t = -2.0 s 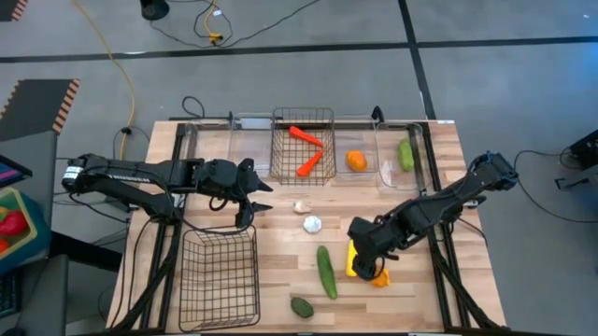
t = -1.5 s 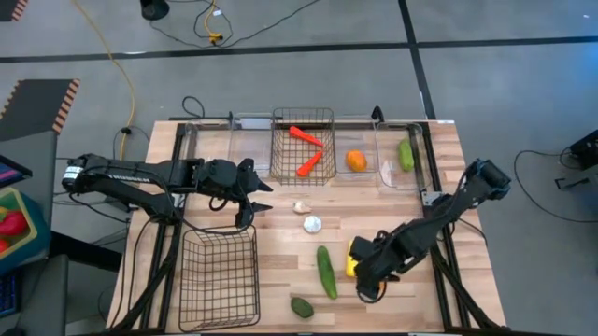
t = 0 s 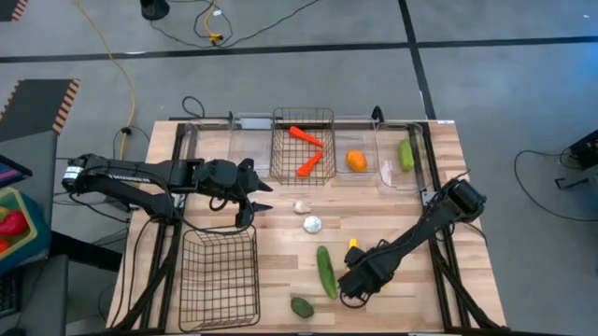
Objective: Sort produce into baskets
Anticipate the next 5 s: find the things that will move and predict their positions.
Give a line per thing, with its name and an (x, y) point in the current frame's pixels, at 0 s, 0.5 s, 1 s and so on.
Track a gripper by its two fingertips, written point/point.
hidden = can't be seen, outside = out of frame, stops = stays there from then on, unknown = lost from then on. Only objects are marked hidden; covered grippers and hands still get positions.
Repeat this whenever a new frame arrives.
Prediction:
orange potato: hidden (360, 222) hidden hidden hidden hidden hidden (346, 140) stops
robot's left gripper: (273, 191)/(272, 207) (273, 191)/(273, 207) (273, 191)/(273, 207) (273, 191)/(273, 207) (273, 191)/(273, 207) (273, 191)/(273, 207) (294, 190)/(293, 206) (312, 205)/(312, 220) (316, 213)/(316, 227) (316, 211)/(318, 226) (319, 216)/(320, 230)
robot's right gripper: (369, 280)/(379, 264) (354, 226)/(368, 213) (354, 166)/(370, 154) (357, 155)/(370, 143) (358, 158)/(371, 146) (361, 161)/(375, 145) (358, 154)/(374, 138) (355, 162)/(373, 145) (341, 187)/(358, 169) (332, 206)/(346, 186) (331, 217)/(344, 195)

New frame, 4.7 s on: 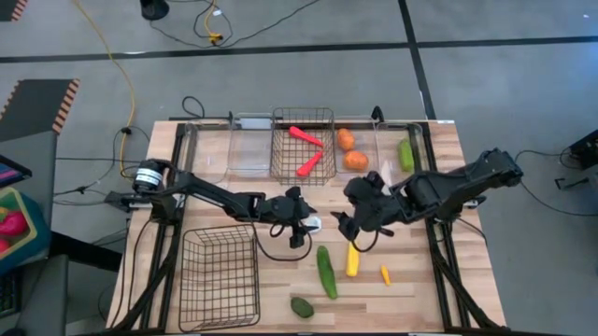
white garlic bulb: (312, 224) (312, 224) (313, 225) (301, 210) (281, 185) (261, 159) hidden hidden hidden hidden hidden
robot's left gripper: (317, 213)/(318, 227) (318, 216)/(320, 228) (319, 222)/(319, 222) (319, 219)/(319, 219) (299, 192)/(300, 192) (264, 150)/(265, 151) (251, 141)/(252, 141) (253, 141)/(258, 148) stops
robot's right gripper: (331, 212)/(344, 191) (331, 217)/(344, 195) (331, 217)/(344, 195) (331, 217)/(344, 195) (327, 218)/(340, 197) (311, 233)/(323, 212) (302, 233)/(315, 215) (301, 221)/(313, 207) (296, 212)/(308, 200) stops

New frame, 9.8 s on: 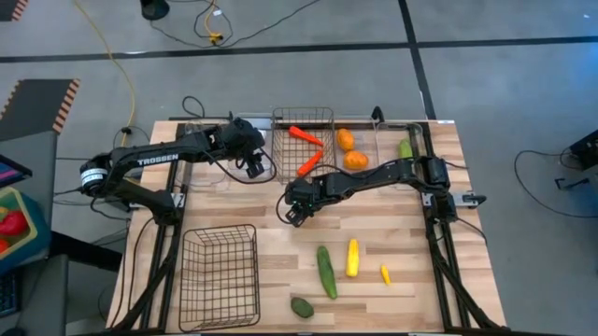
small beige garlic bulb: hidden hidden hidden hidden hidden hidden hidden (256, 197) (257, 179) (258, 155) hidden
robot's left gripper: (260, 144)/(264, 153) (260, 144)/(264, 153) (260, 144)/(264, 153) (260, 144)/(264, 153) (260, 144)/(264, 153) (260, 144)/(264, 153) (256, 137)/(260, 147) (241, 127)/(247, 137) (229, 125)/(234, 135) stops
robot's right gripper: (297, 209)/(306, 200) (297, 206)/(306, 198) (296, 209)/(306, 201) (296, 209)/(306, 202) (300, 211)/(310, 204) (300, 208)/(305, 205) (283, 212)/(288, 208) (259, 210)/(262, 206) (256, 181)/(259, 178) (258, 156)/(261, 154) (257, 149)/(263, 144)

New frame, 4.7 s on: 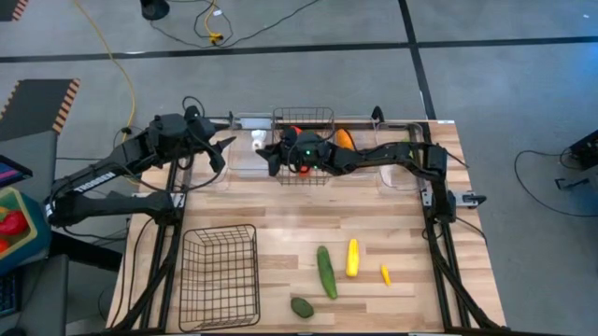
robot's left gripper: (230, 127)/(235, 137) (230, 127)/(235, 136) (240, 143)/(242, 153) (262, 178)/(260, 189) (283, 185)/(281, 197) (285, 191)/(283, 202) stops
robot's right gripper: (258, 151)/(261, 148) (258, 149)/(266, 144) (256, 155)/(262, 148) (278, 166)/(281, 153) (302, 227)/(303, 214) (308, 276)/(312, 263) (303, 306)/(307, 293) (300, 314)/(303, 301) (299, 312)/(302, 299) (303, 321)/(307, 308) (310, 314)/(316, 302)

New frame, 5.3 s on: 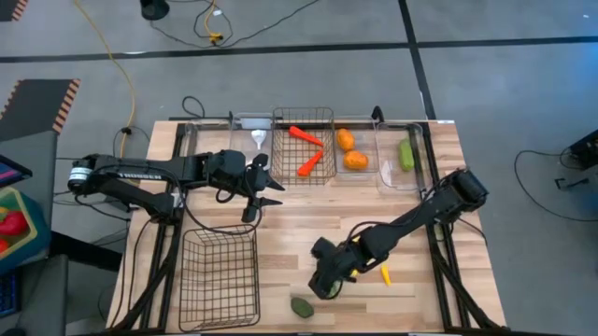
dark green cucumber: (326, 272) (326, 272) (325, 270) (326, 264) (328, 256) (330, 248) (363, 179) (396, 147) (395, 147) (392, 148) (391, 155)
robot's right gripper: (313, 286)/(321, 275) (317, 280)/(329, 271) (318, 275)/(329, 267) (321, 271)/(334, 263) (319, 273)/(330, 266) (323, 252)/(331, 246) (356, 185)/(366, 179) (387, 151)/(397, 145) (391, 149)/(402, 142) (396, 149)/(409, 142) (397, 148)/(411, 141)

